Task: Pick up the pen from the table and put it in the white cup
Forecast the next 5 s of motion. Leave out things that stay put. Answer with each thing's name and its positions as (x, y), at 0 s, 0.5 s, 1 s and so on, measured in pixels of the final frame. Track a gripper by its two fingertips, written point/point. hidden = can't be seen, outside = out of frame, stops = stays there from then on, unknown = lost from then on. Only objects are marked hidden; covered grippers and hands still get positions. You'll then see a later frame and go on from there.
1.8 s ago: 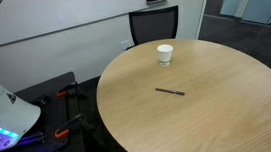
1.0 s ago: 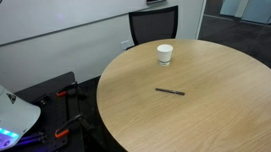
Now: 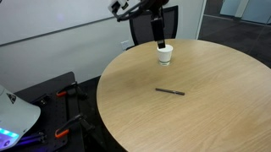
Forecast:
dark pen: (170, 92) (170, 92) (170, 92) (170, 92) (170, 92) (170, 92) (170, 92) (170, 92) (170, 92) (171, 89) (175, 75)
gripper: (163, 47)/(162, 32) (164, 52)/(164, 37) (164, 60)/(164, 45) (165, 74)/(167, 59) (160, 85)/(165, 70) (164, 89)/(168, 75) (168, 94)/(172, 80) (171, 97)/(175, 83) (175, 95)/(176, 88) (176, 92)/(177, 90) (180, 78)/(180, 76)

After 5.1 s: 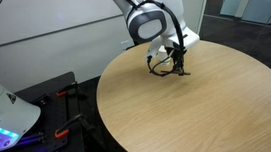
dark pen: (176, 73) (175, 59) (172, 47) (166, 39) (164, 36) (162, 33) (165, 34) (167, 28) (168, 27) (167, 27) (165, 27)
gripper: (181, 75)/(182, 73) (186, 59)/(185, 58) (179, 49)/(179, 47) (173, 39)/(172, 38) (170, 36)/(169, 35) (170, 36)/(169, 35) (173, 37)/(171, 36) (176, 31)/(173, 30) (176, 29)/(173, 27) (175, 30)/(172, 28) (170, 28)/(168, 26)

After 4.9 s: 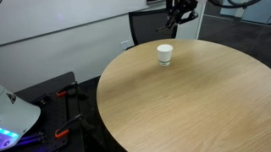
dark pen: (166, 27) (162, 26) (159, 25) (156, 23) (156, 24) (160, 25) (168, 25) (168, 30) (168, 33) (166, 35) (164, 39)
gripper: (171, 29)/(168, 27) (168, 26)/(165, 24) (163, 25)/(161, 23) (159, 21)/(157, 19) (159, 19)/(157, 18) (160, 21)/(158, 20) (171, 20)/(169, 19) (171, 21)/(169, 21) (171, 24)/(169, 24) (169, 28)/(167, 28) (165, 32)/(163, 32)

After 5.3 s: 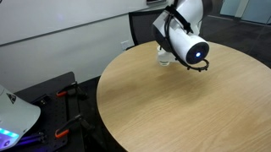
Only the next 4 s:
dark pen: (163, 41) (163, 43) (163, 46) (163, 48) (163, 49) (166, 50) stops
gripper: (164, 34)/(162, 34) (166, 35)/(164, 35) (166, 39)/(164, 39) (166, 42)/(163, 42) (169, 43)/(161, 43) (174, 42)/(159, 42) (177, 36)/(161, 37) (179, 22)/(163, 24) (180, 13)/(162, 16)

